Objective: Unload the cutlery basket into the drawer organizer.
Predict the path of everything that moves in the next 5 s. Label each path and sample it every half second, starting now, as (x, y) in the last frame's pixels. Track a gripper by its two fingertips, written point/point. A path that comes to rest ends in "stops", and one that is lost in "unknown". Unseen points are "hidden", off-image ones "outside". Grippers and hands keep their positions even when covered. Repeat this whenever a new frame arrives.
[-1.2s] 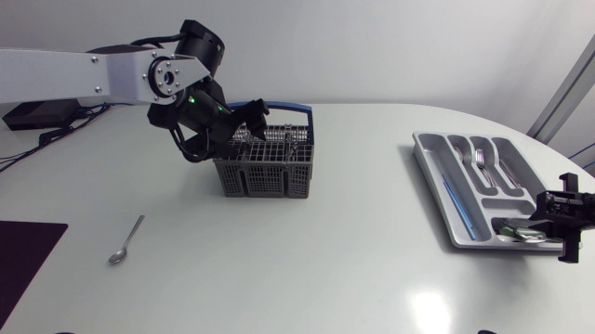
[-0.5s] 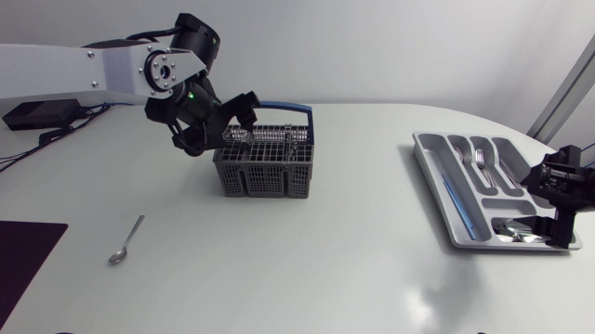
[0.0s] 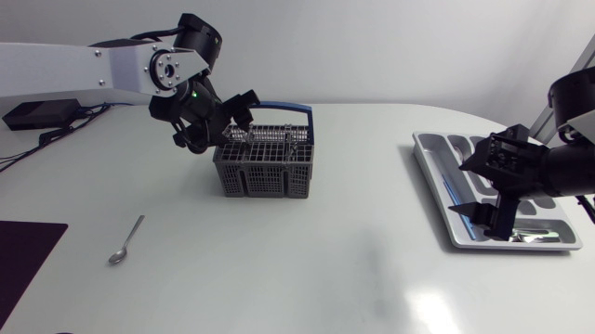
silver spoon: (244, 156) (244, 156) (244, 156) (244, 156) (244, 156) (243, 156) (240, 144) (237, 130) (241, 120) (282, 138) (322, 184)
robot's left gripper: (228, 145)/(249, 134) (235, 145)/(253, 136) (244, 148)/(255, 143) (244, 146)/(251, 143) (246, 147)/(250, 145) (246, 146)/(250, 144) (242, 136)/(246, 134) (235, 118)/(239, 115) (234, 106)/(234, 106) (273, 126)/(274, 125) (321, 180)/(321, 180)
robot's right gripper: (448, 213)/(459, 172) (397, 219)/(410, 176) (381, 231)/(394, 188) (378, 235)/(390, 192) (374, 240)/(385, 196) (372, 243)/(383, 199) (372, 244)/(383, 200) (371, 249)/(382, 204) (371, 248)/(382, 203) (371, 240)/(384, 192) (360, 251)/(369, 203)

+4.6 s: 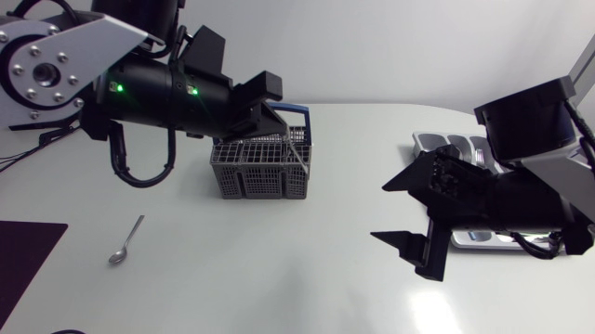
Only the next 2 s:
silver spoon: (295, 150) (329, 193) (341, 208) (345, 213) (345, 214)
robot's left gripper: (286, 136)/(287, 136) (325, 188)/(326, 188) (338, 205)/(338, 205) (341, 210)/(341, 210) (321, 192)/(340, 190)
robot's right gripper: (371, 239)/(384, 191) (356, 250)/(365, 203) (340, 235)/(345, 210) (334, 224)/(335, 217) (335, 223)/(335, 223)

